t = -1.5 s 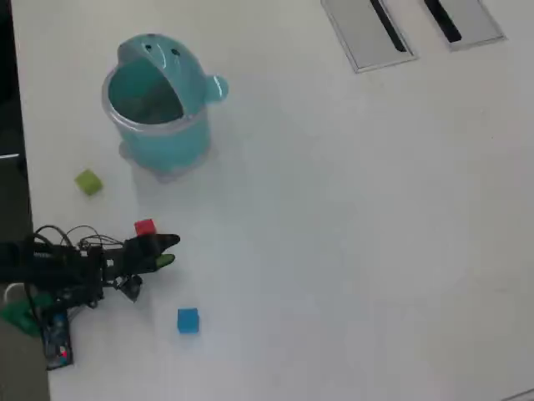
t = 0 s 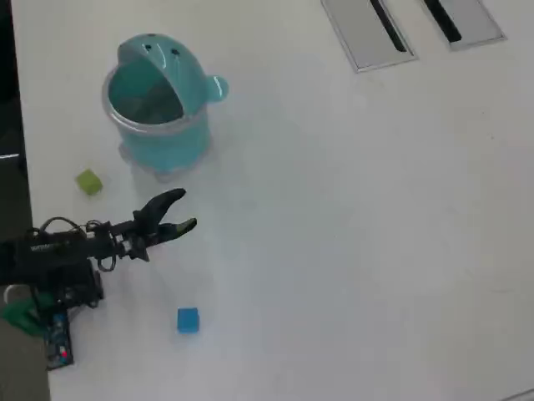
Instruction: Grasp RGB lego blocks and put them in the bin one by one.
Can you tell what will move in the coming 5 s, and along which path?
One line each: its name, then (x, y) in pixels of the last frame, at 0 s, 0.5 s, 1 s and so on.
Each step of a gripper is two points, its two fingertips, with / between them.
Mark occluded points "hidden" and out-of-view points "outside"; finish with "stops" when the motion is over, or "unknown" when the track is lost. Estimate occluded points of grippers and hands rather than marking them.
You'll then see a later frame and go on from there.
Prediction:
red lego block: hidden hidden (146, 231) (146, 231) (146, 231) (146, 231) (146, 231) (146, 231) (144, 227) (132, 185) (112, 139)
gripper: (190, 194)/(195, 211) (168, 158)/(177, 177) (149, 171)/(162, 181) (140, 196)/(153, 203) (133, 219)/(147, 223) (133, 224)/(147, 227) (137, 226)/(151, 229) (137, 231)/(150, 233) (139, 226)/(148, 228) (131, 182)/(140, 187) (112, 131)/(123, 136)

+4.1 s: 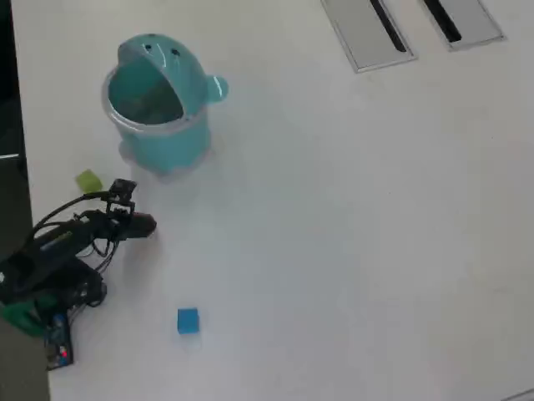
red lego block: (143, 226) (130, 175) (107, 131) (112, 107) (123, 110) (135, 118) (145, 122) (150, 122) stops
gripper: (139, 222)/(147, 224) (127, 172)/(136, 177) (106, 123)/(117, 128) (108, 98)/(119, 102) (117, 87)/(128, 91) (122, 87)/(133, 89) (117, 89)/(130, 89) (89, 85)/(103, 85) (64, 114)/(78, 112) (58, 145)/(73, 139) (60, 164)/(73, 156)

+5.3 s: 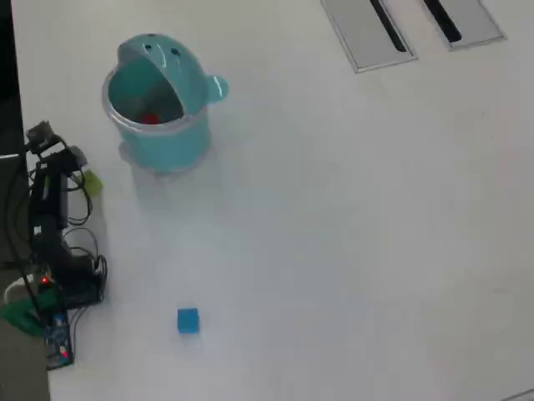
green lego block: (88, 182) (88, 182) (87, 180) (86, 178) (80, 161) (84, 134) (92, 102) (112, 85) (136, 92) (170, 120) (170, 120)
gripper: (61, 169)/(74, 161) (73, 179)/(85, 171) (82, 185)/(92, 180) (80, 178)/(89, 173) (71, 158)/(81, 155) (86, 143)/(97, 142) (84, 92)/(95, 92) (109, 69)/(120, 70) (122, 73)/(137, 72) (125, 75)/(140, 76) (153, 117)/(167, 123)

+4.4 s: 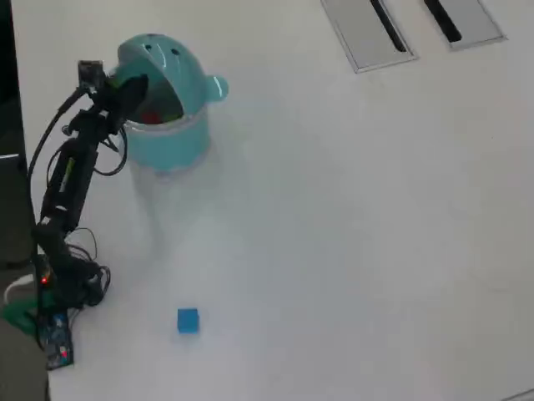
blue lego block: (188, 321) (188, 321) (188, 321) (188, 321) (188, 321) (188, 321) (188, 321) (190, 323) (190, 324) (192, 317) (193, 298)
gripper: (123, 74)/(138, 74) (148, 107)/(163, 112) (160, 148)/(171, 159) (175, 201)/(179, 217) (183, 251)/(181, 269) (185, 285)/(180, 303) (184, 300)/(178, 318) (196, 315)/(191, 333) (200, 320)/(195, 337) (204, 321)/(199, 331) (207, 296)/(204, 307)

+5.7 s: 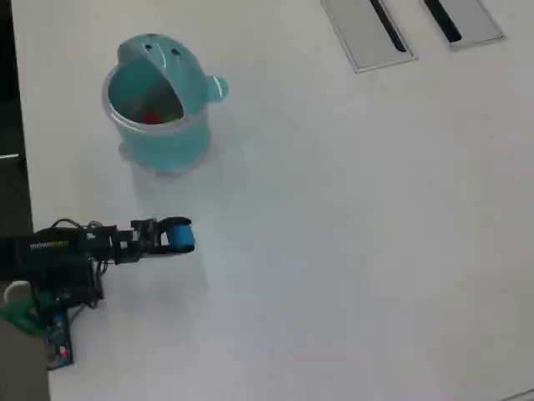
blue lego block: (181, 236) (164, 200) (137, 143) (128, 106) hidden hidden hidden hidden hidden hidden hidden
gripper: (192, 226)/(194, 237) (171, 182)/(177, 191) (135, 127)/(145, 134) (129, 94)/(140, 99) (132, 85)/(142, 87) (127, 76)/(139, 78) (131, 84)/(144, 90) (143, 104)/(155, 115) (155, 128)/(164, 139) (182, 160)/(186, 171) (191, 193)/(194, 202)

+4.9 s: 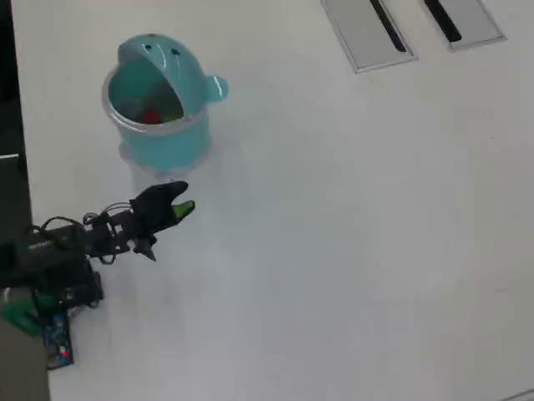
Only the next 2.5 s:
gripper: (191, 187)/(194, 196) (186, 213)/(188, 221) (178, 229)/(180, 237) (177, 228)/(179, 239) (179, 241)/(175, 252) (177, 247)/(171, 258)

